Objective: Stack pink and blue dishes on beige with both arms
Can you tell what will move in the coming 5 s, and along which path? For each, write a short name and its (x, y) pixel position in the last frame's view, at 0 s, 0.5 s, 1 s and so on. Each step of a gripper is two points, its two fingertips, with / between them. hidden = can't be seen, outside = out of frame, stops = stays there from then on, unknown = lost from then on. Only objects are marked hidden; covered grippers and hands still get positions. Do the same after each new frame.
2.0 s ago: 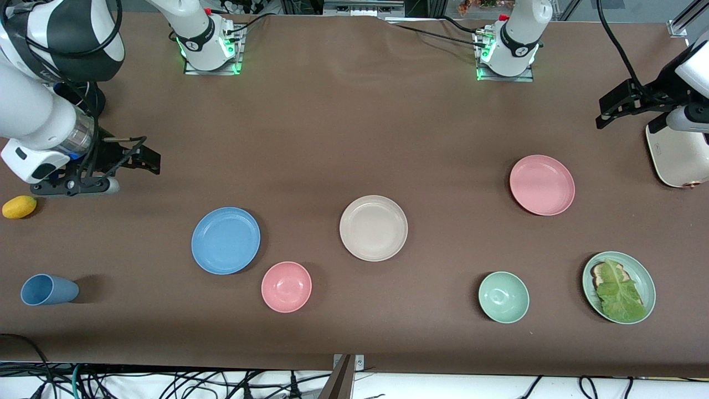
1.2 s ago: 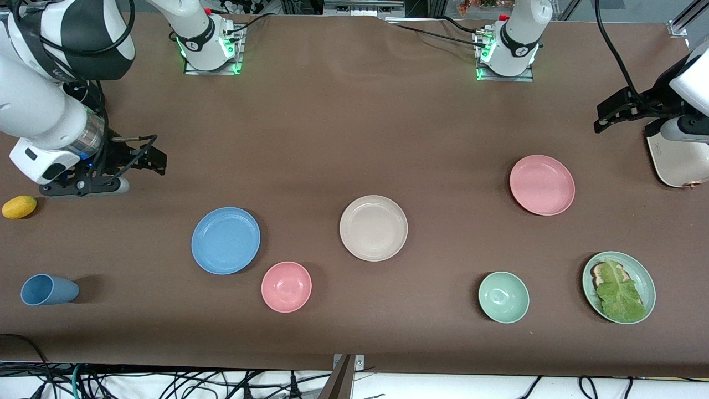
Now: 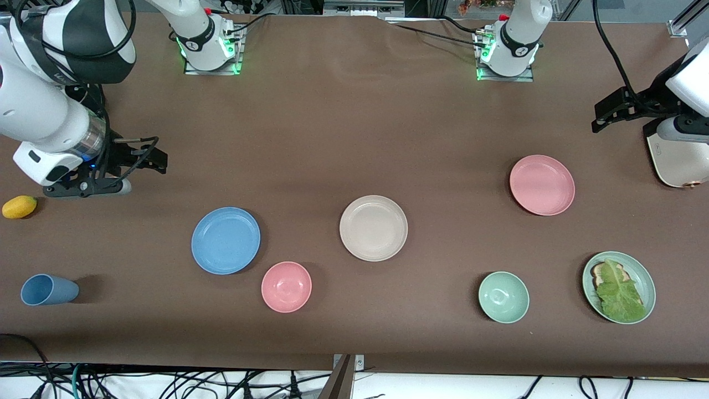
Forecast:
robot's left gripper: (594, 127)/(642, 131) (592, 130)/(639, 134) (592, 130)/(639, 134) (588, 136)/(634, 140) (554, 172)/(594, 175) (531, 193)/(566, 195) (553, 197)/(583, 198) (558, 181)/(584, 186) (560, 179)/(584, 184) (554, 181)/(576, 185) (555, 183)/(570, 185)
robot's right gripper: (121, 173)/(162, 170) (124, 165)/(165, 161) (98, 142)/(139, 137) (99, 146)/(139, 139) (91, 148)/(132, 141) (93, 158)/(134, 152) (99, 169)/(139, 163) (120, 200)/(157, 195) (148, 226)/(181, 222) (164, 244)/(194, 241) (180, 245)/(202, 242)

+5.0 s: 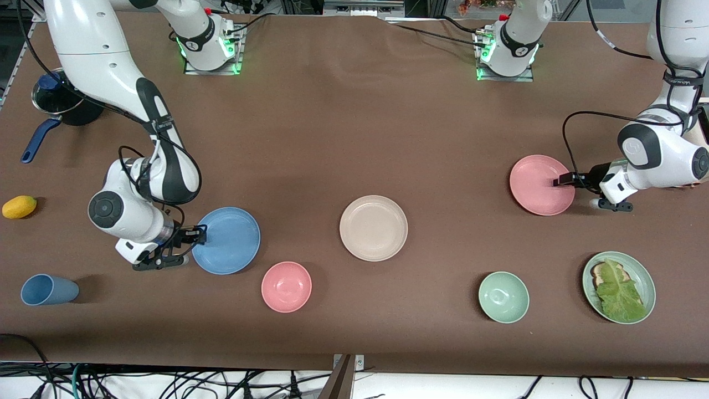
pink plate: (542, 185) (535, 185) (536, 185) (499, 196) (427, 202) (392, 212) (379, 218) (374, 223) stops
blue plate: (226, 241) (226, 241) (228, 241) (228, 241) (224, 242) (231, 240) (252, 238) (278, 236) (280, 236) (303, 232) (347, 226)
robot's left gripper: (555, 183)/(569, 185) (560, 185)/(562, 186) (563, 187)/(564, 187) (531, 197)/(533, 198) (460, 200)/(461, 200) (417, 207)/(418, 208) (407, 213)/(408, 213) (403, 215)/(405, 215) (396, 220)/(412, 219) (430, 210)/(459, 212) (528, 204)/(559, 212)
robot's right gripper: (180, 245)/(202, 242) (190, 243)/(198, 242) (194, 243)/(197, 242) (194, 243)/(196, 243) (187, 245)/(188, 245) (192, 243)/(193, 243) (216, 238)/(218, 238) (241, 232)/(242, 232) (244, 232)/(245, 232) (268, 222)/(270, 223) (314, 210)/(315, 211)

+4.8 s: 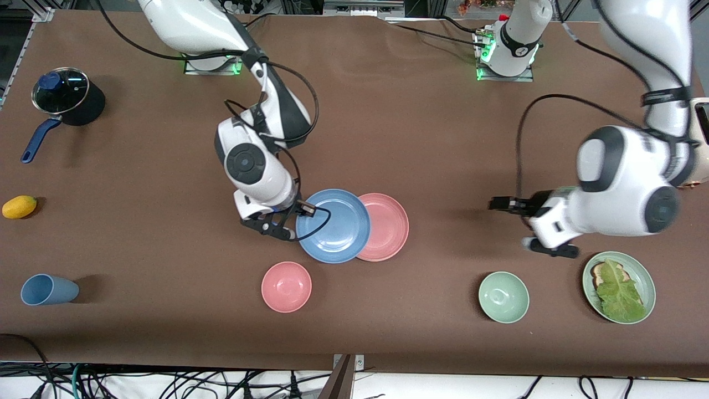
blue plate: (333, 226) (368, 226) (375, 224) stops
robot's left gripper: (491, 205)/(521, 211) (561, 194)/(599, 205) (601, 174)/(647, 184) (602, 158)/(648, 169) (615, 121)/(664, 134) (604, 119)/(652, 123) stops
robot's right gripper: (299, 212)/(300, 213) (336, 208)/(337, 209) (348, 205)/(349, 206) (335, 204)/(348, 211) (276, 216)/(308, 226) (213, 219)/(248, 226) (122, 175)/(161, 179) (85, 142)/(126, 143) (78, 139)/(121, 140) (72, 140)/(116, 141) (72, 143)/(116, 144)

